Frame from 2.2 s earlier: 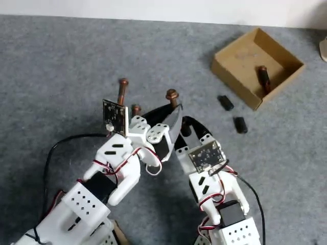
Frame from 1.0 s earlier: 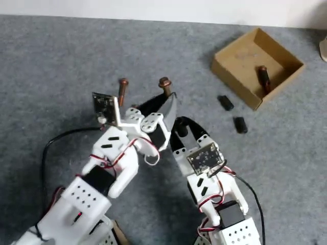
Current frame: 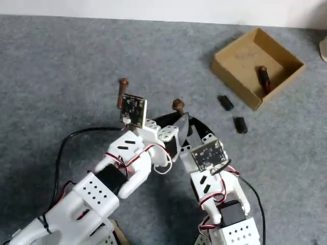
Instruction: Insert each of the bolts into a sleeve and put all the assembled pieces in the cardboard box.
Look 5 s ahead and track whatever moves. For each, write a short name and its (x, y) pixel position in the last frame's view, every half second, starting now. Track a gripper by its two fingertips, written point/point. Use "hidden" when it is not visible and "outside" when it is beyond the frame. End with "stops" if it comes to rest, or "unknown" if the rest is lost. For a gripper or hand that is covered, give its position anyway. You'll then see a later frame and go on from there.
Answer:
copper bolt: (183, 118) (195, 127) (202, 123) (203, 122) (211, 120) (227, 108) hidden hidden hidden hidden hidden
black sleeve: (187, 128) (195, 127) (202, 125) (204, 125) (212, 124) (227, 111) hidden hidden hidden hidden hidden
left gripper: (180, 112)/(187, 113) (174, 118)/(203, 124) (165, 114)/(209, 120) (165, 114)/(207, 120) (159, 111)/(200, 113) stops
right gripper: (181, 121)/(191, 117) (187, 118)/(199, 115) (194, 116)/(209, 114) (196, 115)/(212, 114) (205, 118)/(219, 115) (222, 104)/(235, 102) (233, 95)/(245, 93) (243, 86)/(255, 84) (254, 77)/(266, 76) (250, 79)/(262, 79) (248, 81)/(260, 82)

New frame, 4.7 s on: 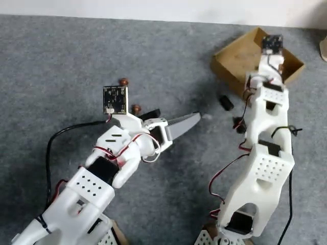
left gripper: (159, 111)/(200, 113) (159, 111)/(200, 113) (159, 111)/(201, 113) (160, 110)/(201, 113) (161, 108)/(202, 112) (161, 106)/(203, 111) (161, 106)/(202, 111) (161, 106)/(202, 111) (161, 106)/(202, 111) (152, 105)/(193, 106) (132, 109)/(175, 107)
right gripper: (249, 81)/(261, 81) (247, 82)/(260, 82) (245, 83)/(258, 84) (245, 86)/(259, 87) (250, 90)/(264, 91) (251, 98)/(266, 98) (239, 117)/(255, 116) (235, 124)/(250, 121) (235, 125)/(247, 122) (229, 125)/(240, 122) (219, 127)/(230, 124)

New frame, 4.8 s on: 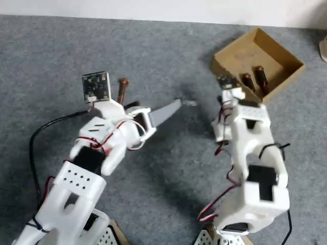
left gripper: (138, 104)/(181, 100) (121, 117)/(167, 116) (104, 130)/(152, 132) (96, 138)/(145, 143) (99, 134)/(144, 142) (106, 124)/(140, 132) (112, 118)/(137, 126) (123, 116)/(143, 124) (124, 117)/(138, 122) (128, 117)/(140, 120) (132, 116)/(141, 119)
right gripper: (221, 125)/(231, 122) (217, 129)/(227, 126) (213, 134)/(223, 130) stops

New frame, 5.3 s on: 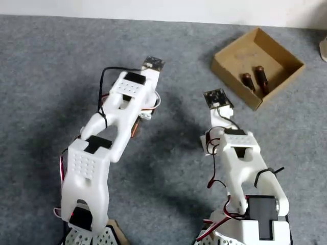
copper bolt: (136, 121) (143, 119) (147, 117) (154, 115) (157, 105) (159, 104) (164, 112) (162, 113) (163, 116) (160, 111) (160, 110)
black sleeve: hidden hidden hidden hidden hidden hidden (184, 134) (176, 135) (177, 133) (177, 128) (177, 128)
left gripper: (134, 115)/(142, 118) (141, 110)/(148, 112) (144, 108)/(151, 109) (150, 104)/(157, 104) (152, 99)/(160, 97) (154, 98)/(161, 95) (158, 105)/(166, 102) (156, 106)/(164, 103) (156, 109)/(164, 107) (154, 104)/(161, 102) (154, 104)/(162, 101)
right gripper: (211, 135)/(222, 132) (209, 135)/(219, 132) (204, 135)/(215, 132) (200, 134)/(210, 131) (191, 134)/(201, 131) (184, 132)/(194, 128) (176, 129)/(185, 126) (168, 130)/(177, 127) (169, 128)/(178, 125) (169, 123)/(178, 120) (169, 122)/(178, 119)

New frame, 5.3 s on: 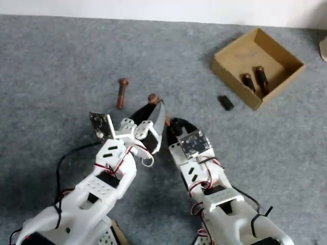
copper bolt: (160, 110) (161, 116) (161, 114) (162, 108) (163, 103) (162, 106) (161, 110) (158, 107) stops
black sleeve: (177, 128) (176, 129) (176, 129) (174, 130) (172, 131) (172, 131) (173, 131) (172, 128) stops
left gripper: (154, 104)/(162, 101) (155, 109)/(162, 106) (155, 107)/(162, 104) (156, 101)/(163, 97) (157, 96)/(164, 93) (156, 99)/(163, 96) (155, 102)/(163, 98) (152, 100)/(159, 96) stops

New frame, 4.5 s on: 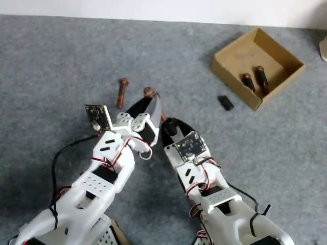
copper bolt: (156, 105) (157, 105) (159, 106) (161, 108) (162, 109) (167, 109) (166, 106) (167, 104) (178, 99) (190, 96) (193, 96)
black sleeve: (171, 127) (170, 128) (170, 129) (169, 130) (170, 131) (172, 130) (173, 128) (176, 125) (186, 122) (196, 120) (199, 119)
left gripper: (150, 97)/(157, 93) (152, 97)/(159, 94) (153, 99)/(161, 96) (155, 101)/(162, 98) (157, 101)/(165, 98) (161, 100)/(176, 100) (161, 99)/(167, 100) (163, 101)/(167, 101) (166, 102)/(170, 103) (167, 104)/(171, 105) (167, 106)/(170, 106)
right gripper: (163, 122)/(173, 118) (163, 122)/(172, 118) (163, 124)/(172, 120) (162, 125)/(171, 121) (162, 125)/(172, 121) (165, 125)/(175, 121) (167, 122)/(176, 118) (169, 119)/(178, 115) (179, 116)/(189, 112) (189, 114)/(200, 111) (192, 113)/(203, 110)

